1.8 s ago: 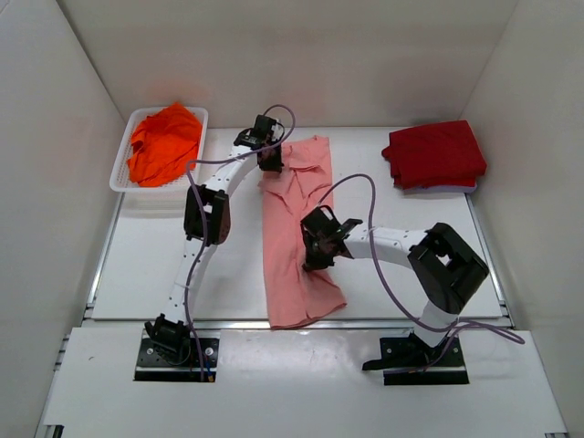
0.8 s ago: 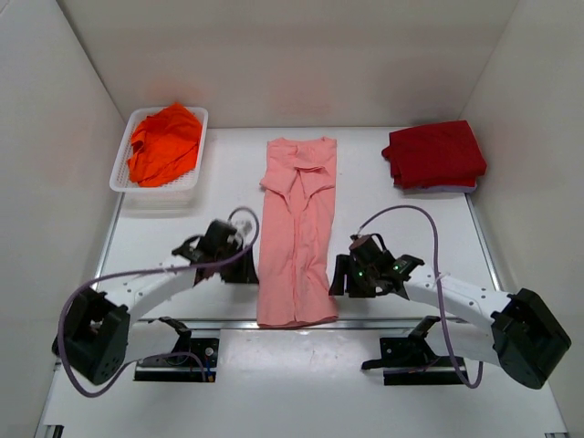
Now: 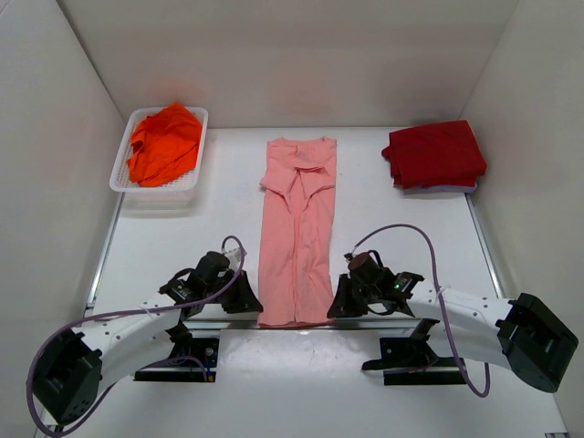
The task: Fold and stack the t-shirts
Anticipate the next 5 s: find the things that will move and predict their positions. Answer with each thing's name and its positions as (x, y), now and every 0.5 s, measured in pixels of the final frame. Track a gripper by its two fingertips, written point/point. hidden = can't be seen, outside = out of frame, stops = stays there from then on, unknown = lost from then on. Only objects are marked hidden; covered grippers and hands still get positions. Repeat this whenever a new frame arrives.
pink t-shirt: (297, 234) (297, 237) (299, 213) (299, 206) (299, 205) (299, 205) (299, 204) (299, 201) stops
robot's left gripper: (262, 308)/(262, 308) (258, 315)/(258, 315) (264, 238)/(264, 238) (254, 216)/(260, 212) (254, 261)/(263, 256) (257, 250)/(265, 246) (254, 248)/(262, 244) (254, 249)/(262, 244) (253, 250)/(262, 245) (266, 252)/(277, 247) (268, 256)/(278, 251)
robot's right gripper: (328, 315)/(330, 315) (329, 324)/(331, 325) (329, 247)/(331, 248) (330, 220)/(345, 224) (330, 266)/(346, 273) (336, 223)/(349, 232) (331, 215)/(332, 216) (329, 198)/(330, 199) (327, 188)/(332, 190) (344, 231)/(358, 237) (347, 241)/(361, 249)

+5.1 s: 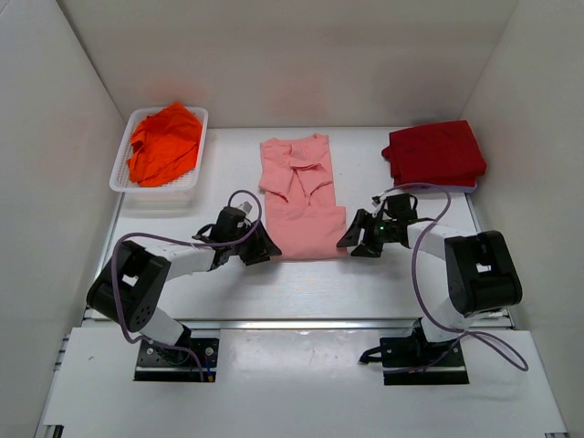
pink t-shirt: (301, 199) (299, 212) (297, 243) (297, 249) (297, 249) (297, 249) (295, 243) (295, 238) stops
robot's left gripper: (270, 257)/(280, 252) (272, 262)/(272, 262) (255, 304)/(256, 304) (242, 286)/(250, 283) (247, 256)/(255, 253) (256, 252)/(264, 250) (264, 245)/(264, 245) (256, 225)/(262, 223) (252, 255)/(262, 252) (250, 285)/(259, 281) (254, 298)/(262, 294)
robot's right gripper: (338, 245)/(351, 252) (331, 263)/(333, 264) (330, 309)/(335, 311) (341, 280)/(351, 287) (333, 271)/(343, 278) (332, 272)/(337, 275) (333, 267)/(335, 268) (332, 229)/(339, 233) (334, 265)/(347, 271) (330, 290)/(342, 297) (325, 295)/(336, 302)

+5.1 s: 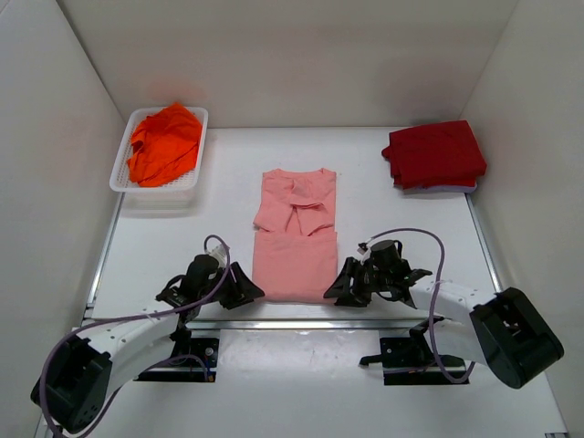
pink t-shirt: (296, 236) (296, 236) (295, 237) (293, 243) (292, 231) (292, 215) (290, 208) (295, 205) (311, 196) (399, 150) (430, 140)
robot's left gripper: (255, 298)/(263, 293) (253, 300)/(266, 293) (258, 298)/(258, 298) (253, 305)/(253, 305) (255, 307)/(255, 307) (258, 180)/(262, 177) (252, 200)/(261, 191) (244, 208)/(251, 201) (242, 218)/(249, 210) (245, 224)/(253, 216) (245, 225)/(253, 217)
robot's right gripper: (325, 295)/(335, 301) (325, 300)/(327, 301) (325, 300)/(326, 301) (328, 305)/(330, 306) (335, 305)/(336, 306) (327, 193)/(332, 199) (328, 187)/(344, 197) (298, 200)/(313, 210) (335, 195)/(338, 195) (412, 142)/(416, 141) (463, 132)/(467, 132)

